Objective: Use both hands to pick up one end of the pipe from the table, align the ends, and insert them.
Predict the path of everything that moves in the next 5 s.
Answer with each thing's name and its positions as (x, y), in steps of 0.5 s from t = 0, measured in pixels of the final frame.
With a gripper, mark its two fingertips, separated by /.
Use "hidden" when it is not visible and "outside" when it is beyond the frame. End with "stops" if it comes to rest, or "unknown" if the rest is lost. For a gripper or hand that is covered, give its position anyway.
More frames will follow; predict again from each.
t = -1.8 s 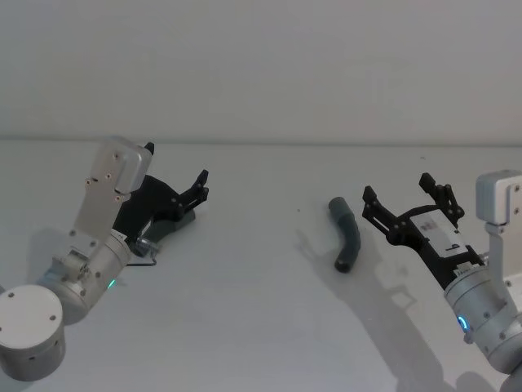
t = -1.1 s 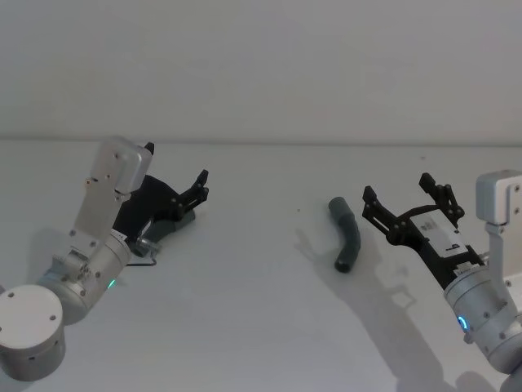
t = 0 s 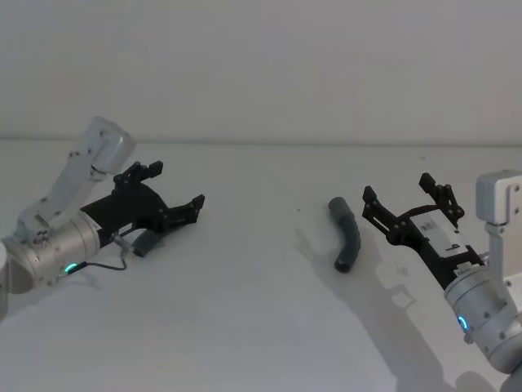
robot's left gripper: (162, 163)/(202, 197) (146, 180)/(183, 211) (143, 190)/(178, 219) (148, 189)/(182, 218) (154, 190)/(186, 220) (162, 193)/(192, 224) (168, 195)/(197, 227) (174, 199)/(203, 230) (178, 204)/(206, 232) (185, 211)/(201, 227) (188, 214)/(199, 225)

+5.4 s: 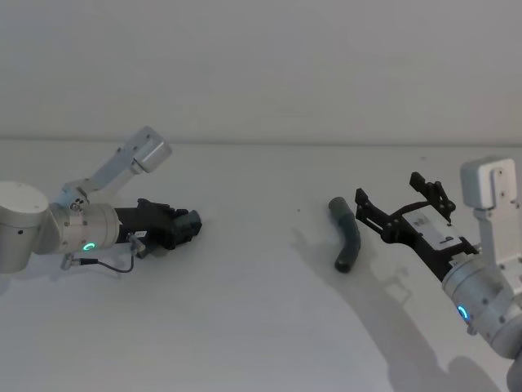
gray corrugated pipe with socket end: (347, 233) (347, 233) (347, 233) (347, 233) (347, 233) (347, 233) (347, 233) (342, 233) (337, 236) stops
robot's right gripper: (360, 193)/(412, 176) (347, 199)/(396, 183) (347, 202)/(395, 192) (337, 216)/(384, 206) (329, 224)/(375, 214) (322, 232)/(368, 222) (319, 234)/(364, 224) (325, 233)/(354, 227) (334, 232)/(346, 229) stops

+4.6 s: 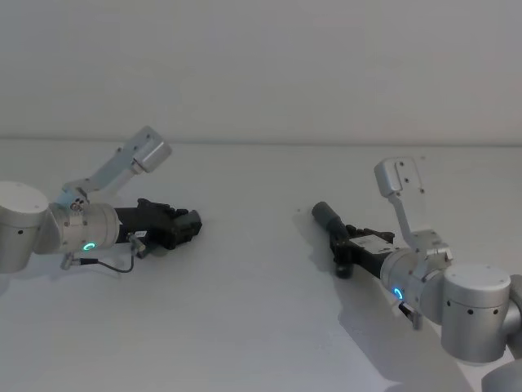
gray corrugated pipe with white connector: (171, 229) (171, 229) (181, 212) (192, 214) (201, 218) (202, 229) (207, 237) (210, 243) stops
gray corrugated pipe with socket end: (337, 237) (336, 234) (341, 200) (345, 197) (347, 203) (343, 243) (339, 281) (336, 286) (331, 285) (326, 281) (323, 276)
robot's left gripper: (188, 214)/(198, 225) (188, 214)/(199, 225) (197, 195)/(208, 208) (218, 190)/(225, 205) (226, 207)/(230, 225) (229, 218)/(230, 237) (235, 227)/(235, 247) (239, 234)/(239, 254) stops
robot's right gripper: (333, 232)/(346, 229) (333, 229)/(345, 226) (337, 196)/(349, 192) (343, 180)/(355, 174) (342, 203)/(352, 194) (337, 245)/(344, 233) (335, 286)/(339, 271) (332, 289)/(336, 274) (327, 288)/(331, 274) (322, 284)/(326, 270) (320, 279)/(325, 265)

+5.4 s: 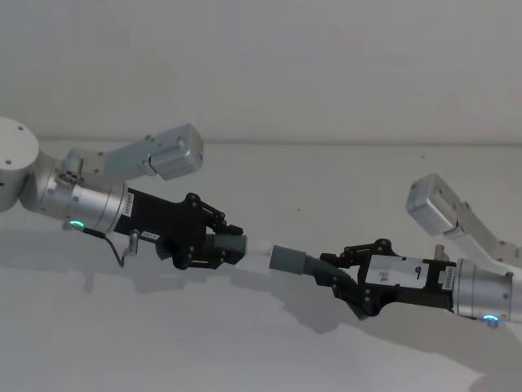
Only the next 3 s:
gray corrugated pipe with socket end: (321, 273) (316, 267) (312, 263) (311, 259) (310, 254) (309, 251) (307, 248)
robot's right gripper: (317, 275)/(322, 261) (311, 270)/(316, 256) (306, 266)/(311, 253) (304, 264)/(308, 251) (304, 258)/(309, 245) (303, 252)/(308, 240) (301, 250)/(306, 238)

